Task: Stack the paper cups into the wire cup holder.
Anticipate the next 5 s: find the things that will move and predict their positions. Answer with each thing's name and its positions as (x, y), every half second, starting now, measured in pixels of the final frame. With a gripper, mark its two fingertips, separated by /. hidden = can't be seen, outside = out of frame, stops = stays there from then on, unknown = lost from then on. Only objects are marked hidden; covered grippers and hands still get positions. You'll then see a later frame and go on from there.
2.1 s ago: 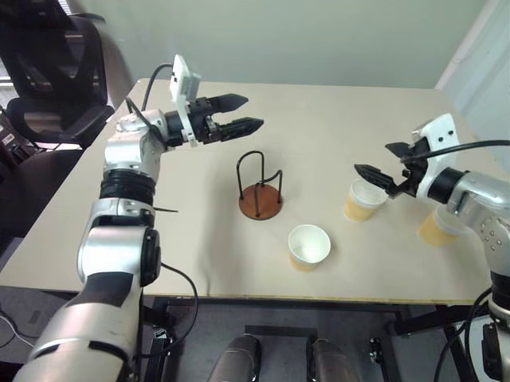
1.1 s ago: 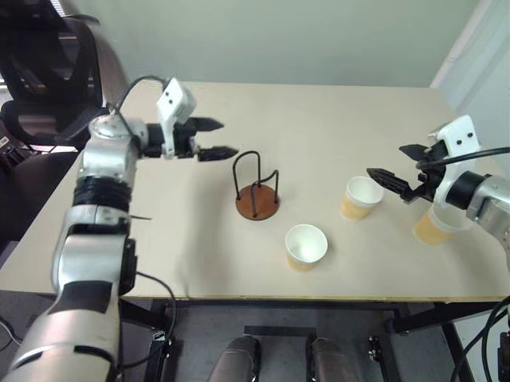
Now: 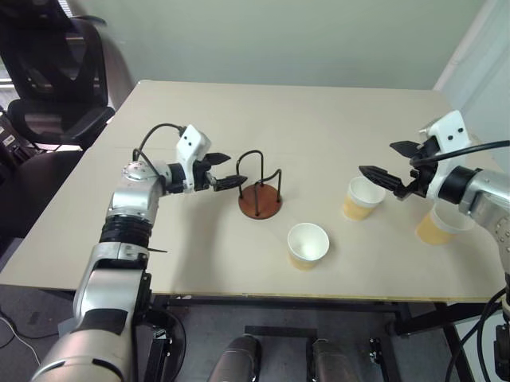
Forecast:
wire cup holder with wooden base: (260, 190) (260, 190) (265, 187) (283, 190) (295, 191) (301, 193) stops
left gripper: (231, 158)/(248, 178) (241, 176)/(249, 184) (252, 178)/(254, 181) (271, 178)/(273, 181) (284, 177)/(286, 180) (290, 180)/(292, 183) (290, 174)/(297, 192) (289, 165)/(301, 193) (288, 160)/(299, 188) (274, 154)/(285, 182) (259, 148)/(271, 176)
right gripper: (390, 145)/(359, 167) (390, 146)/(359, 168) (388, 150)/(357, 172) (388, 151)/(357, 173) (389, 151)/(358, 173) (390, 151)/(359, 173) (390, 151)/(359, 172) (389, 152)/(358, 174) (390, 155)/(360, 178) (399, 164)/(371, 189) (408, 173)/(382, 201)

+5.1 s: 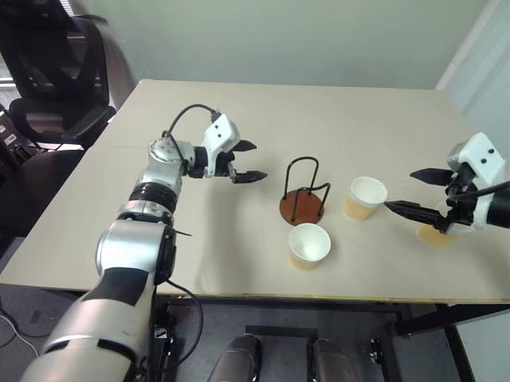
yellow paper cup: (445, 223) (445, 223) (445, 223) (445, 223) (445, 223) (443, 222) (442, 200) (434, 159) (380, 128) (334, 144) (312, 174)
left gripper: (257, 147)/(268, 175) (263, 150)/(272, 179) (270, 155)/(277, 184) (269, 156)/(269, 186) (266, 154)/(266, 184) (264, 154)/(264, 185) (262, 156)/(262, 186) stops
right gripper: (410, 175)/(384, 203) (435, 190)/(409, 220) (464, 208)/(439, 240) (454, 207)/(434, 239) (445, 211)/(431, 244) (441, 222)/(432, 241) (443, 206)/(434, 216) (440, 166)/(426, 178) (389, 133)/(371, 148) (342, 148)/(328, 163) (323, 158)/(313, 181)

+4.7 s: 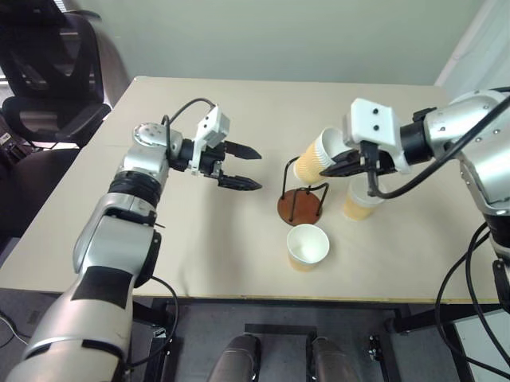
yellow paper cup: (322, 156) (305, 186) (302, 192) stops
yellow paper cup: (365, 198) (362, 196) (361, 195) (361, 195) (361, 195) (361, 195) (360, 194) (366, 183) (352, 142) (329, 139) (314, 162)
left gripper: (262, 158)/(262, 187) (262, 158)/(262, 187) (262, 158)/(263, 187) (264, 159)/(264, 188) (264, 159)/(264, 188) (264, 159)/(264, 188) (258, 166)/(255, 196) (251, 169)/(247, 200) (239, 156)/(238, 187) (231, 143)/(233, 175) (230, 139)/(232, 171)
right gripper: (331, 159)/(319, 174) (317, 158)/(309, 187) (315, 149)/(311, 191) (333, 183)/(335, 228) (361, 183)/(364, 224) (361, 185)/(365, 223) (358, 194)/(359, 213) (365, 188)/(363, 198) (357, 150)/(351, 161) (336, 148)/(330, 160) (322, 164)/(320, 177)

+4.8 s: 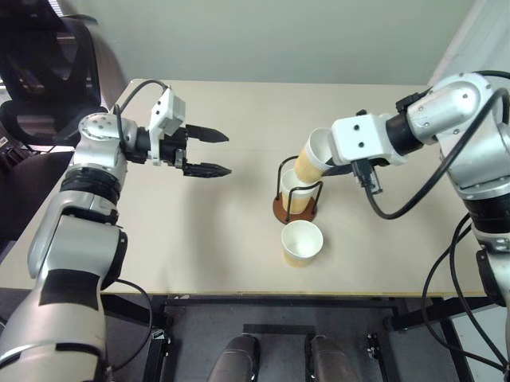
yellow paper cup: (319, 155) (308, 172) (299, 185) stops
yellow paper cup: (304, 243) (304, 243) (304, 243) (303, 242) (300, 241) (300, 241) (300, 241) (312, 236) (330, 226) (347, 210) (355, 192)
left gripper: (229, 139)/(232, 171) (230, 139)/(233, 171) (232, 140)/(234, 172) (235, 142)/(237, 174) (239, 145)/(240, 177) (238, 145)/(239, 177) (237, 144)/(238, 176) (239, 146)/(239, 178) (242, 150)/(241, 182) (242, 153)/(238, 186) (239, 153)/(235, 186)
right gripper: (325, 163)/(321, 175) (316, 166)/(318, 180) (313, 168)/(320, 187) (326, 176)/(337, 215) (317, 215)/(329, 253) (310, 221)/(324, 257) (300, 233)/(319, 264) (310, 235)/(323, 258) (335, 235)/(339, 245) (353, 221)/(355, 229) (362, 204)/(363, 211)

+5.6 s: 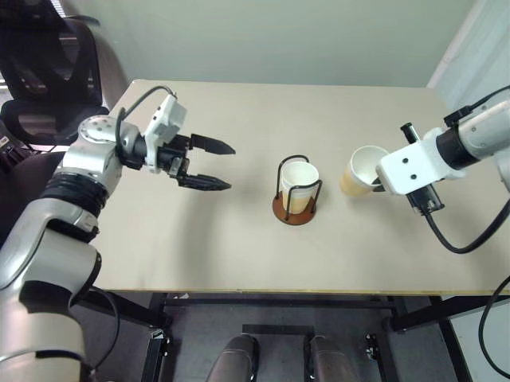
yellow paper cup: (365, 170) (361, 171) (359, 168) (359, 165) (349, 159) (332, 153) (314, 146) (305, 154) (306, 159) (303, 172) (299, 180)
left gripper: (236, 153)/(232, 186) (231, 120)/(230, 157) (233, 105)/(234, 144) (237, 95)/(240, 134) (237, 92)/(240, 131) (233, 96)/(237, 134) (229, 100)/(234, 137) (229, 101)/(233, 138) (230, 101)/(234, 139) (233, 103)/(236, 141) (233, 108)/(236, 143)
right gripper: (372, 183)/(372, 191) (367, 183)/(368, 191) (365, 181)/(366, 188) (364, 178)/(366, 185) (355, 172)/(356, 180) (339, 165)/(340, 173) (323, 158)/(324, 167) (314, 165)/(315, 173) (314, 170)/(315, 177) (300, 153)/(308, 178) (317, 135)/(322, 172)

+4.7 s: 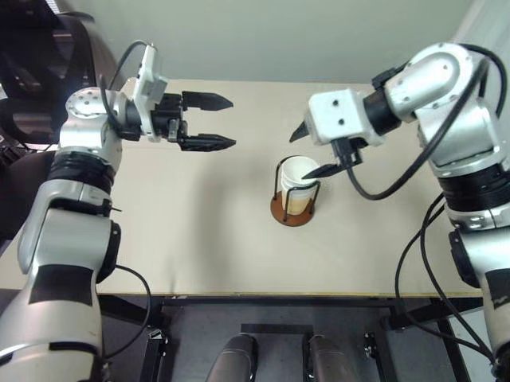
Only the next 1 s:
left gripper: (233, 105)/(237, 142) (233, 110)/(235, 144) (227, 115)/(229, 144)
right gripper: (289, 142)/(301, 178) (336, 130)/(337, 167) (378, 123)/(367, 160)

